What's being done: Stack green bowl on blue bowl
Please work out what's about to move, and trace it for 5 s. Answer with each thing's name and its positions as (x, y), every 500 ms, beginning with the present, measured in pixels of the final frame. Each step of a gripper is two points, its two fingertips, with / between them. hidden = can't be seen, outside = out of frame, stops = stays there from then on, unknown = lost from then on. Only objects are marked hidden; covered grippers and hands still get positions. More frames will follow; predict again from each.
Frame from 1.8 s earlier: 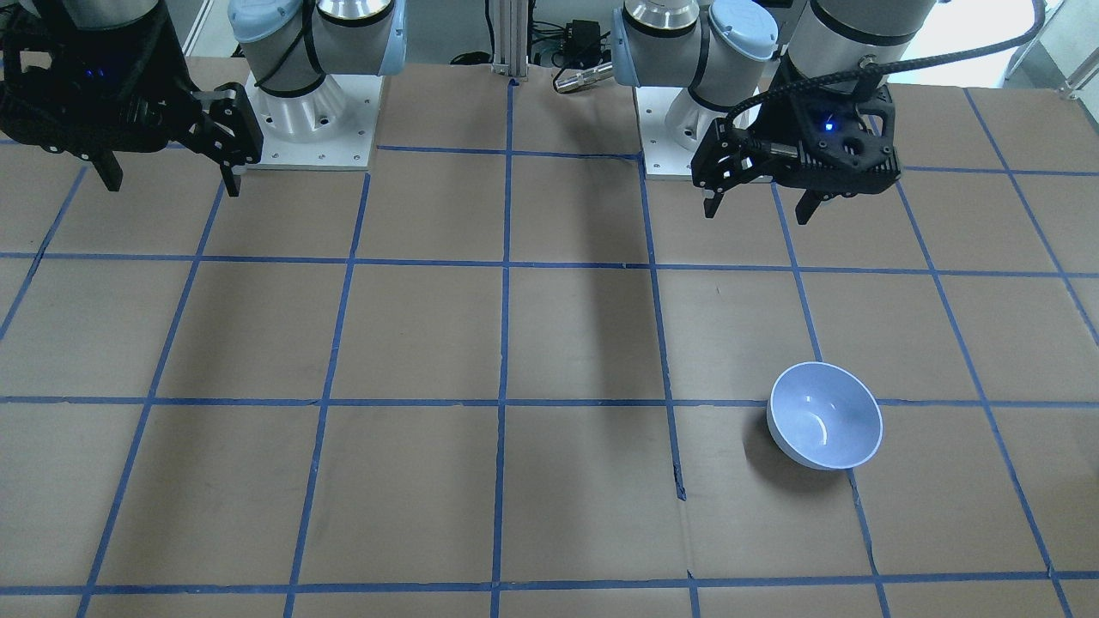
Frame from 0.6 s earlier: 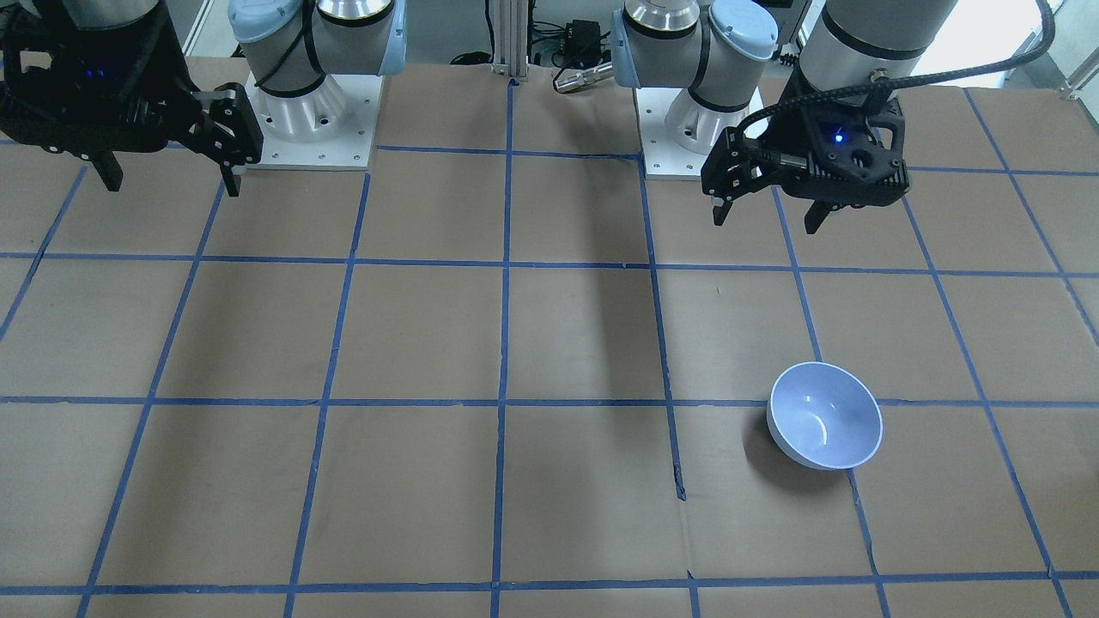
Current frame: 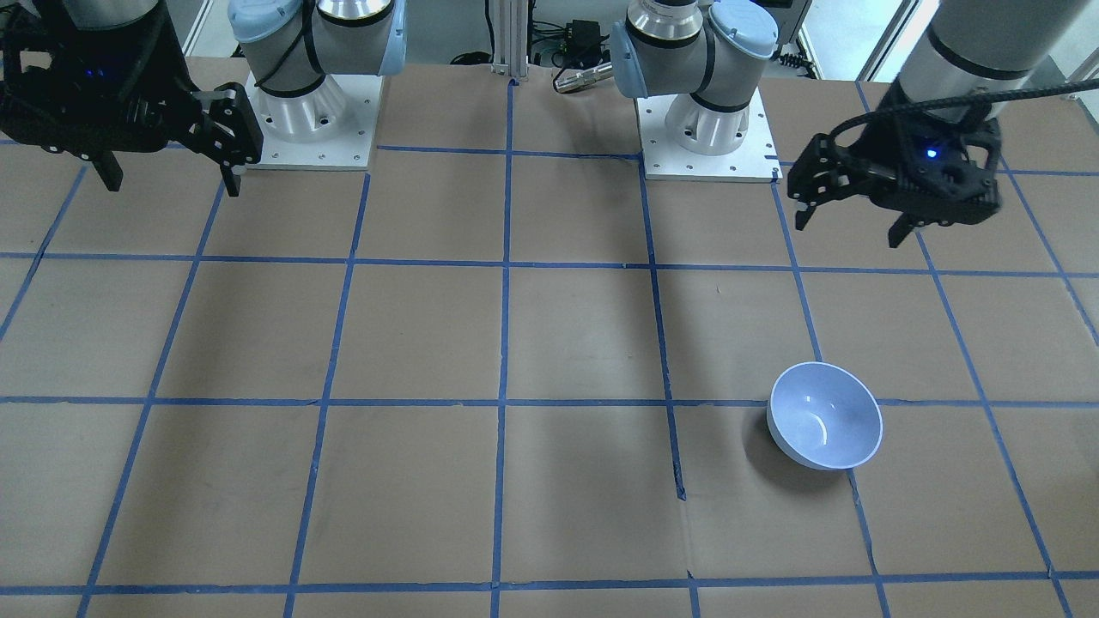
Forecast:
robot's left gripper: (884, 242)/(800, 225) (1009, 262)/(932, 229) outside/(1043, 272) outside outside outside outside outside outside outside outside

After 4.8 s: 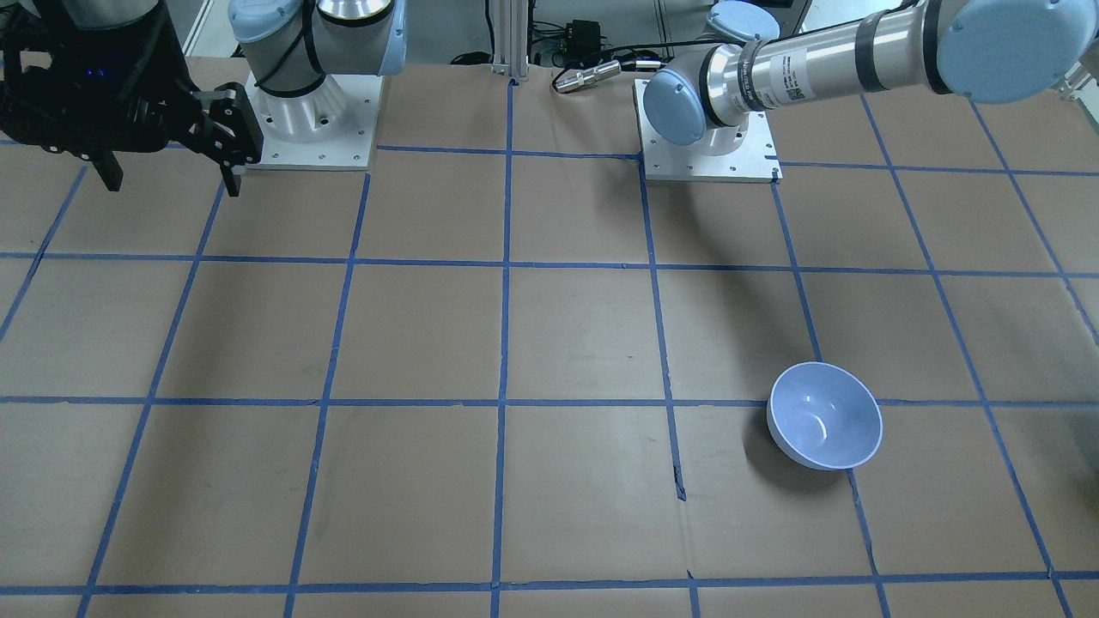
green bowl: hidden hidden hidden hidden hidden (974, 404) (869, 396) (848, 401) (835, 408) stops
robot's left gripper: outside outside outside outside (1071, 385)/(1069, 382) (937, 348)/(936, 345) (840, 349)/(839, 346) (826, 351)/(825, 349) (829, 352)/(825, 342) (848, 365)/(821, 311) (832, 356)/(793, 294)

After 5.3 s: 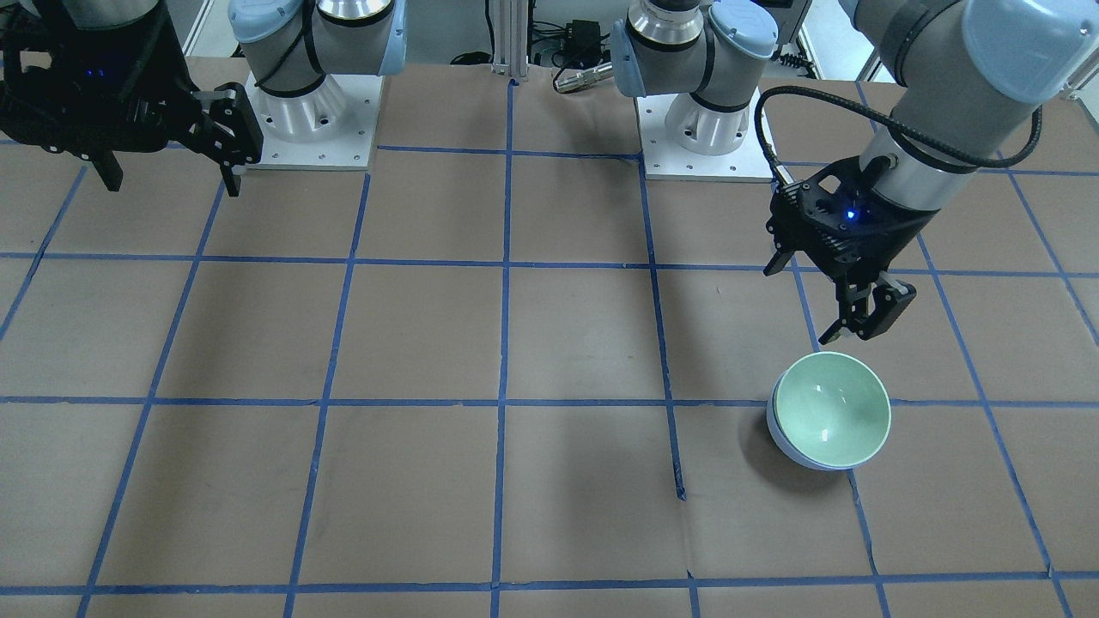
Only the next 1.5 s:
robot's left gripper: (821, 339)/(772, 277) (810, 303)/(742, 252) (802, 255)/(722, 230) (762, 214)/(682, 204)

